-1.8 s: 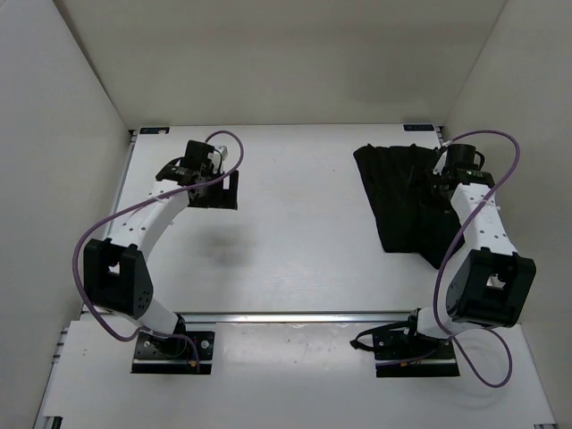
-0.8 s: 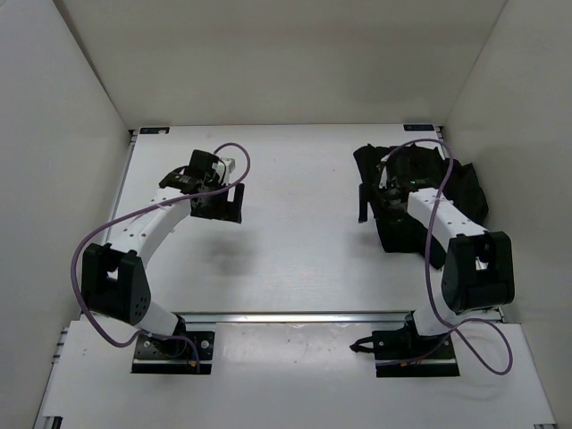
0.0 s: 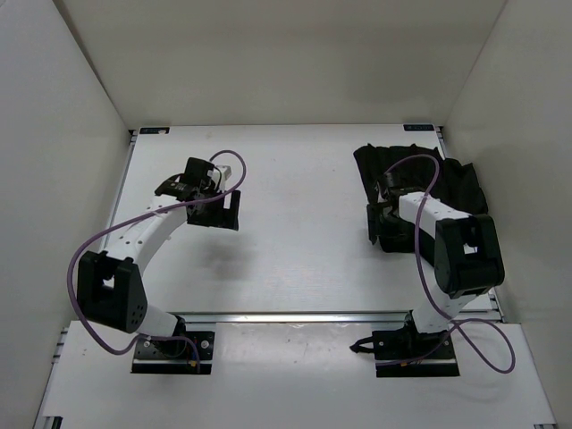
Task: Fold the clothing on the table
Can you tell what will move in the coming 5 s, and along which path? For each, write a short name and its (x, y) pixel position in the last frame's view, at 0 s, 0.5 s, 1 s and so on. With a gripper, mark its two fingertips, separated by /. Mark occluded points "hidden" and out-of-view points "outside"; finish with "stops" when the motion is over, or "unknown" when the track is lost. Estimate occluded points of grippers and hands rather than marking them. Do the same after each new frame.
black pleated skirt: (419, 198) (418, 197) (372, 206) (325, 215) (293, 221) (293, 221) (290, 220) (281, 217) (273, 209) (299, 111) (291, 183)
robot's left gripper: (209, 224)/(238, 227) (209, 225)/(237, 228) (207, 224)/(235, 225) (221, 211)/(246, 210) (261, 247)/(284, 245) (258, 277)/(283, 271) (269, 274)/(278, 270) (251, 261)/(251, 261) (233, 235)/(233, 235) (217, 84)/(217, 84) (229, 235)/(229, 235)
robot's right gripper: (375, 241)/(389, 241) (376, 236)/(376, 236) (305, 142)/(305, 142) (356, 220)/(356, 220) (348, 238)/(348, 238) (350, 244)/(350, 244) (347, 245)/(347, 245) (351, 238)/(351, 238) (344, 224)/(344, 224) (387, 105)/(387, 105) (358, 241)/(358, 241)

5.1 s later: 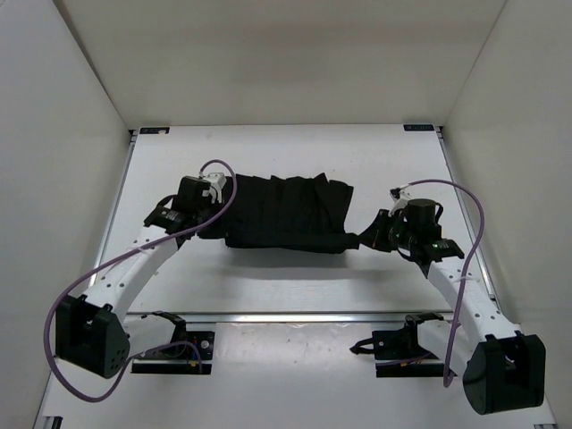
black pleated skirt: (286, 214) (287, 214) (290, 223) (290, 223) (289, 216) (288, 179) (298, 154) (304, 237) (311, 211) (300, 216) (292, 240)
robot's left gripper: (228, 232)/(228, 232) (233, 234)/(233, 234) (234, 262)/(234, 262) (234, 263)/(234, 263) (231, 264)/(231, 264) (239, 186)/(239, 186) (239, 154)/(239, 154) (231, 260)/(231, 260) (252, 155)/(252, 155) (241, 147)/(241, 147) (229, 235)/(229, 235)
robot's right gripper: (357, 238)/(357, 238) (352, 236)/(360, 238) (334, 258)/(350, 259) (338, 277)/(352, 279) (343, 276)/(343, 276) (345, 178)/(345, 178) (365, 176)/(365, 176) (353, 261)/(353, 261) (362, 169)/(362, 169) (371, 161)/(371, 161) (355, 240)/(355, 240)

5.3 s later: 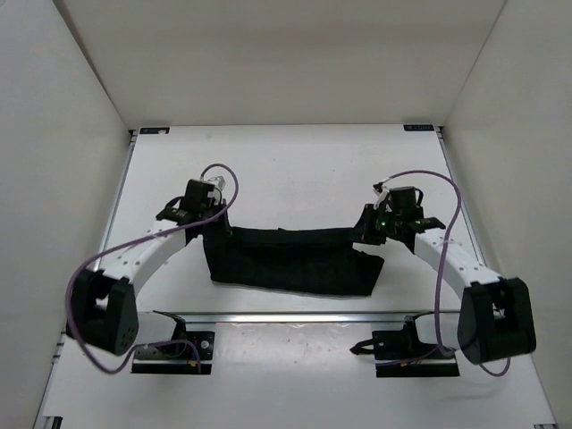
black pleated skirt: (290, 261) (301, 189) (295, 181) (285, 239) (283, 232) (282, 226) (281, 220) (282, 217) (299, 206) (303, 210) (304, 215)
robot's left gripper: (232, 233)/(232, 233) (240, 146)/(240, 146) (233, 224)/(233, 224) (232, 228)/(232, 228) (218, 205)/(244, 197) (222, 220)/(247, 217) (212, 235)/(233, 232) (224, 233)/(227, 233) (261, 227)/(264, 227) (290, 232)/(292, 232) (288, 237)/(291, 236)
robot's right gripper: (347, 237)/(347, 237) (362, 149)/(362, 149) (355, 237)/(355, 237) (347, 233)/(347, 233) (335, 186)/(351, 189) (341, 222)/(359, 225) (338, 227)/(348, 227) (341, 225)/(341, 225) (341, 181)/(341, 181) (300, 195)/(300, 195) (284, 210)/(294, 210)

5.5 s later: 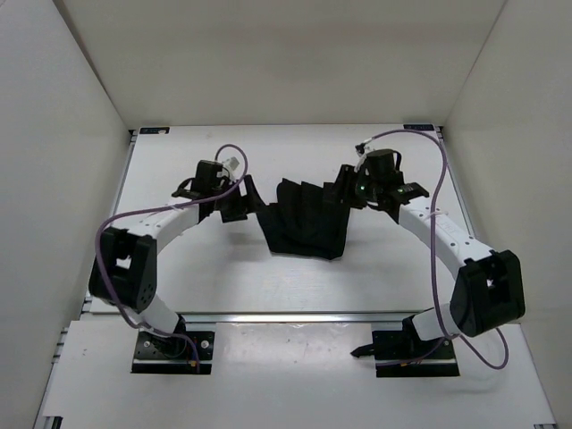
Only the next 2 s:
robot's left gripper: (248, 216)/(269, 209) (293, 199)/(301, 198) (280, 227)/(281, 227) (249, 219)/(277, 219) (197, 222)/(229, 223)
robot's right gripper: (324, 200)/(331, 201) (316, 231)/(316, 231) (321, 227)/(321, 227) (340, 198)/(349, 199) (355, 221)/(360, 222)

